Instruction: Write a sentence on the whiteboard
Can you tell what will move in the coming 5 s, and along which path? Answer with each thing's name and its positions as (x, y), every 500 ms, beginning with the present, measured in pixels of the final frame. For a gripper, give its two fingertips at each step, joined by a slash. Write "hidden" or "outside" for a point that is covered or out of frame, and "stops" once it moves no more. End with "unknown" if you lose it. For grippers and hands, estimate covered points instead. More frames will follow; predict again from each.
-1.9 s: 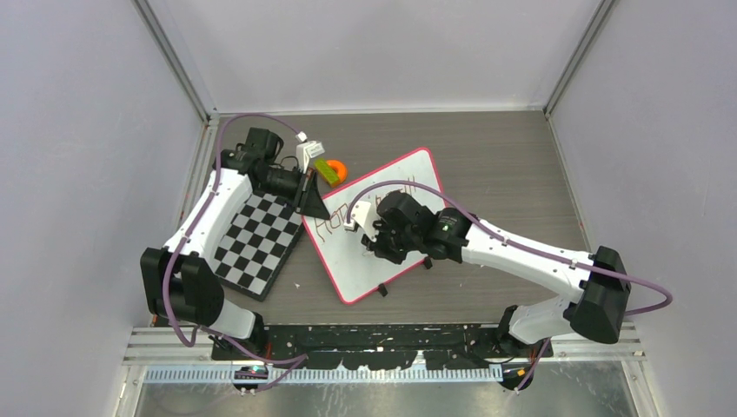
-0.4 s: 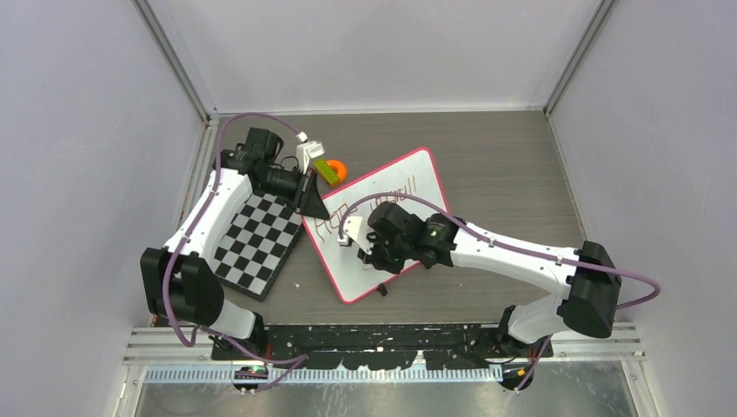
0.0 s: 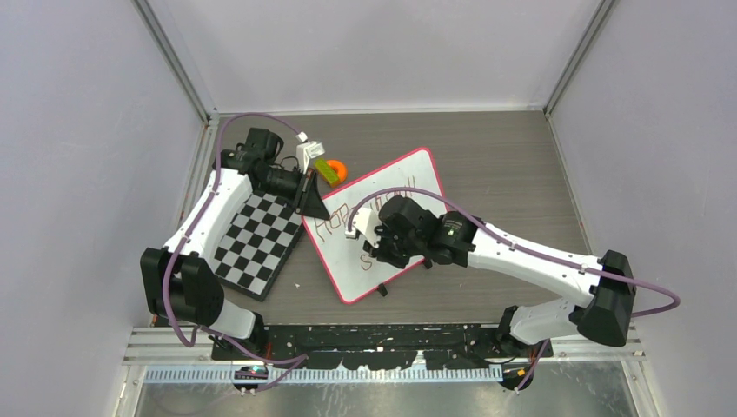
white marker: (378, 251) (375, 249) (383, 243) (384, 247) (385, 251) (390, 252) (397, 251) (403, 251) (405, 255) (405, 255) (402, 248)
robot's right gripper: (380, 257)/(381, 253) (383, 253)/(384, 249) (391, 251)/(393, 247) (386, 248)/(387, 244) (391, 260)/(392, 256) (395, 260)/(396, 256) (395, 253)/(397, 249) (402, 257)/(404, 253) (403, 262)/(405, 258) (402, 262)/(403, 258) (400, 255)/(401, 251)

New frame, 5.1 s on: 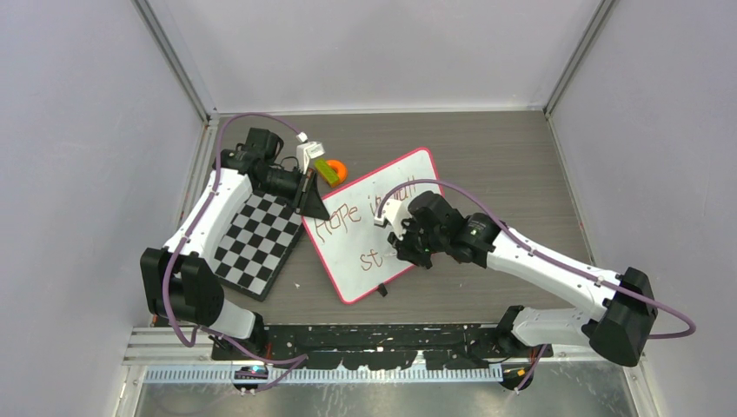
white marker: (401, 247) (401, 243) (401, 240) (399, 240) (400, 244) (407, 237) (405, 235) (406, 238) (407, 242) (407, 242) (411, 233)
robot's right gripper: (399, 256)/(401, 252) (403, 248)/(405, 245) (403, 243)/(405, 240) (399, 248)/(401, 244) (402, 252)/(404, 248) (409, 246)/(411, 243) (406, 241)/(408, 237) (409, 236)/(411, 233) (412, 248)/(414, 245) (408, 256)/(410, 252) (411, 240)/(413, 236)

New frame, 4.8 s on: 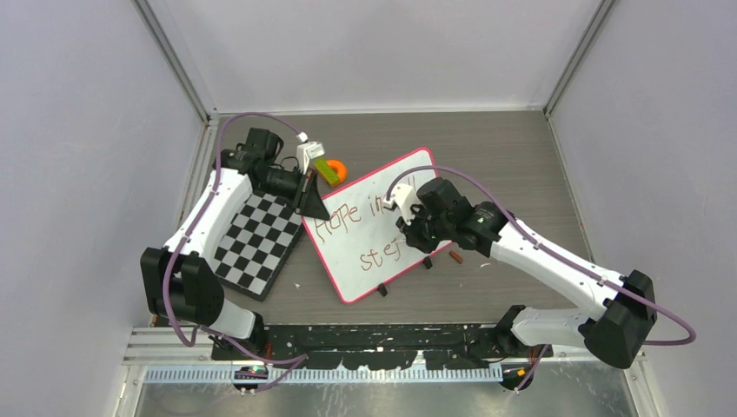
robot's right gripper: (409, 242)/(411, 239) (410, 239)/(412, 236) (415, 236)/(417, 233) (414, 241)/(416, 238) (411, 245)/(413, 242) (418, 236)/(421, 233) (417, 235)/(420, 232) (416, 240)/(419, 237) (422, 244)/(425, 241) (417, 250)/(419, 247) (426, 243)/(428, 240)

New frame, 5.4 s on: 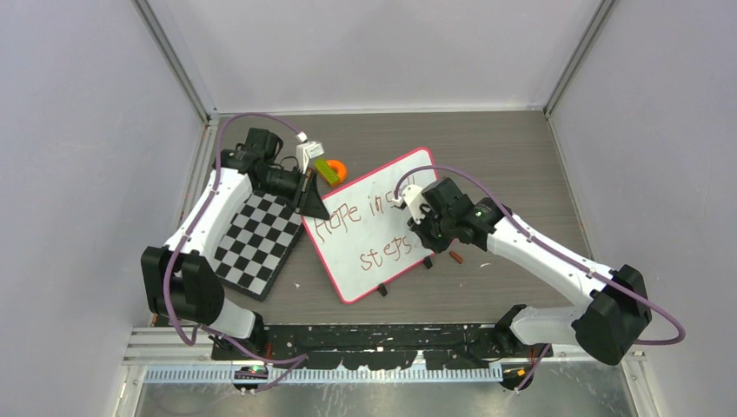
white marker: (423, 235) (431, 224) (468, 202) (506, 180) (510, 174) (507, 173) (507, 173) (514, 164) (521, 138) (487, 99) hidden
red-brown marker cap: (456, 257) (456, 257) (456, 257) (456, 257) hidden hidden hidden hidden hidden (351, 123) (282, 120)
robot's left gripper: (329, 215)/(330, 216) (319, 203)/(328, 210) (330, 143)/(343, 162) (444, 212)/(442, 234) (464, 260)/(459, 273) (464, 258)/(459, 269) (465, 256)/(461, 264) (459, 270)/(458, 271) (462, 223)/(462, 225) (353, 109)/(355, 109) (277, 117)/(277, 115)
robot's right gripper: (426, 244)/(428, 241) (423, 232)/(426, 229) (464, 181)/(467, 180) (499, 179)/(502, 180) (503, 174)/(506, 175) (502, 174)/(504, 175) (502, 175)/(504, 176) (504, 174)/(507, 175) (523, 141)/(527, 141) (473, 98)/(477, 96) (364, 144)/(366, 140)

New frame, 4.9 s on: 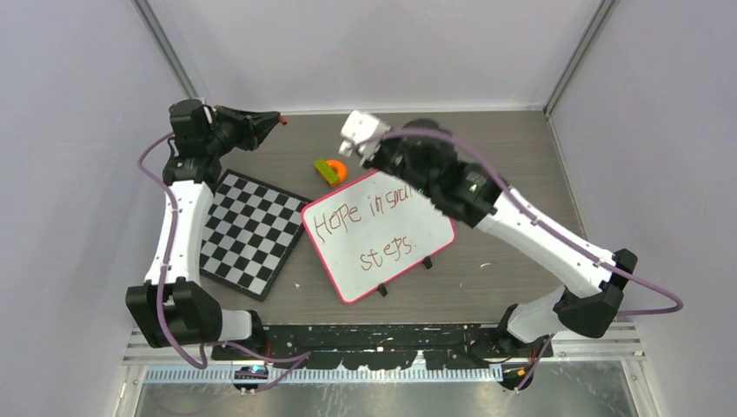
white marker: hidden (325, 155) (302, 170) (311, 165) (308, 166) (306, 166) (304, 163) (303, 162) (307, 161) stops
red-brown marker cap: (282, 120) (279, 123) (282, 130) (282, 136) (283, 135) (284, 135) (288, 138) (289, 138) (295, 138) (301, 137) (302, 136)
robot's left gripper: (278, 116)/(278, 115) (276, 119)/(276, 118) (278, 125)/(278, 123) (275, 128)/(275, 127) (275, 127)/(275, 126) (278, 128)/(278, 127) (283, 130)/(283, 129) (284, 131)/(284, 130) (291, 133)/(291, 132) (299, 131)/(299, 130) (301, 131)/(301, 130)
robot's right gripper: (370, 139)/(372, 134) (322, 155)/(324, 151) (306, 170)/(306, 168) (314, 166)/(315, 163) (310, 169)/(310, 167) (309, 168)/(310, 166) (309, 167)/(309, 165) (309, 165)/(309, 162) (312, 161)/(312, 158) (311, 154)/(311, 152) (311, 153)/(311, 150)

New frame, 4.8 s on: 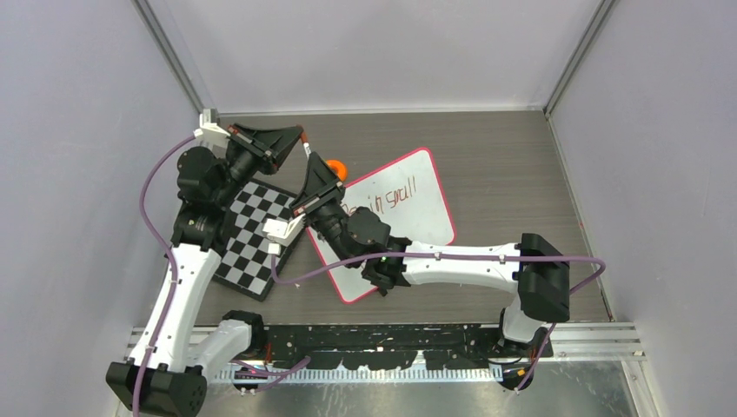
white marker: (312, 160) (311, 151) (326, 134) (362, 123) (372, 144) (379, 166) (374, 180) (374, 179) (381, 176) stops
red-brown marker cap: (304, 137) (301, 131) (315, 115) (353, 105) (358, 128) (361, 152) (355, 167) stops
robot's left gripper: (303, 131)/(303, 130) (297, 129)/(297, 128) (305, 136)/(308, 123) (293, 108)/(303, 94) (324, 120)/(325, 117) (351, 147)/(349, 147) (356, 156)/(354, 158) (357, 163)/(356, 164) (363, 165)/(363, 165) (367, 167)/(367, 167) (358, 166)/(358, 167)
robot's right gripper: (312, 154)/(312, 152) (312, 148)/(312, 145) (333, 133)/(333, 131) (376, 117)/(378, 114) (387, 143)/(391, 139) (381, 170)/(385, 166) (375, 181)/(378, 177) (376, 179)/(379, 174) (377, 178)/(380, 173) (385, 176)/(388, 169) (400, 193)/(411, 161)

